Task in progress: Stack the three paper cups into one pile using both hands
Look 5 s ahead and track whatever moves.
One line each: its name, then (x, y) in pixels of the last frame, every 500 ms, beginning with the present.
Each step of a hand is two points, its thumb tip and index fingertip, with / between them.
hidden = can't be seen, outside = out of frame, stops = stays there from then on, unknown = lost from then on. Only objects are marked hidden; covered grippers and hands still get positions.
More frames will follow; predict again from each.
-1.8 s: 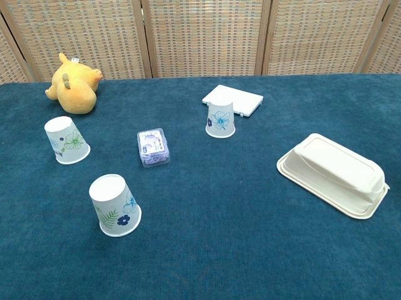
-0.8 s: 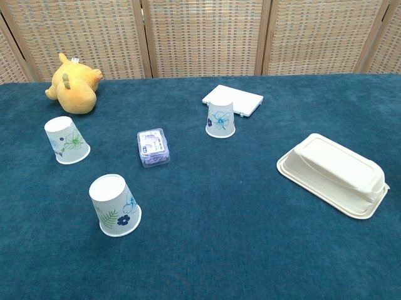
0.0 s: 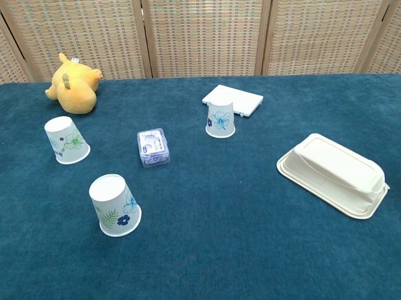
paper cup with green flower: (67, 141) (67, 141) (67, 141) (68, 141) (69, 128) (67, 124) (64, 149) (91, 162) (104, 165) (113, 201) (113, 202)
left robot hand: outside (14, 129)/(35, 88) (38, 142)/(57, 107) (54, 148)/(66, 119) (55, 134)/(66, 104) (54, 131)/(67, 98) (46, 156)/(68, 121) (71, 170)/(95, 134) (81, 174)/(105, 133) (75, 178)/(105, 142) (68, 157)/(110, 88)

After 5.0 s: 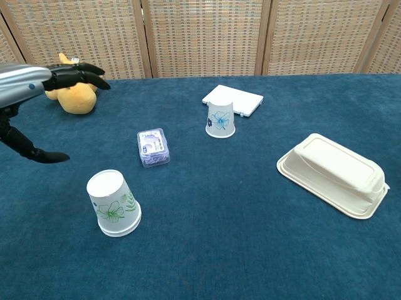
paper cup with blue flower: (221, 118) (221, 118) (221, 118) (221, 118) (221, 118) (220, 118) (217, 115) (194, 93) (160, 101) (128, 122) (114, 156)
right robot hand: outside (388, 93)/(399, 71) (313, 106)/(303, 71) (268, 109)/(252, 73) (249, 114)/(235, 84) (235, 122)/(224, 95) (227, 120)/(218, 93) (206, 100)/(195, 68) (175, 109)/(162, 70) (146, 132)/(129, 86) (132, 165)/(112, 119)

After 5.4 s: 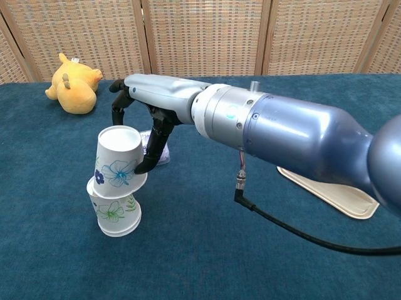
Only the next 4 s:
paper cup with blue flower: (120, 163) (115, 178) (114, 176) (114, 176) (114, 176) (114, 176) (112, 183) (111, 197) (111, 197)
right robot hand: (136, 171)/(118, 128) (130, 176)/(107, 138) (139, 165)/(112, 125) (154, 153)/(129, 113) (141, 148)/(116, 106) (122, 152)/(96, 107) (103, 158)/(77, 110) (99, 148)/(72, 95) (182, 124)/(153, 70)

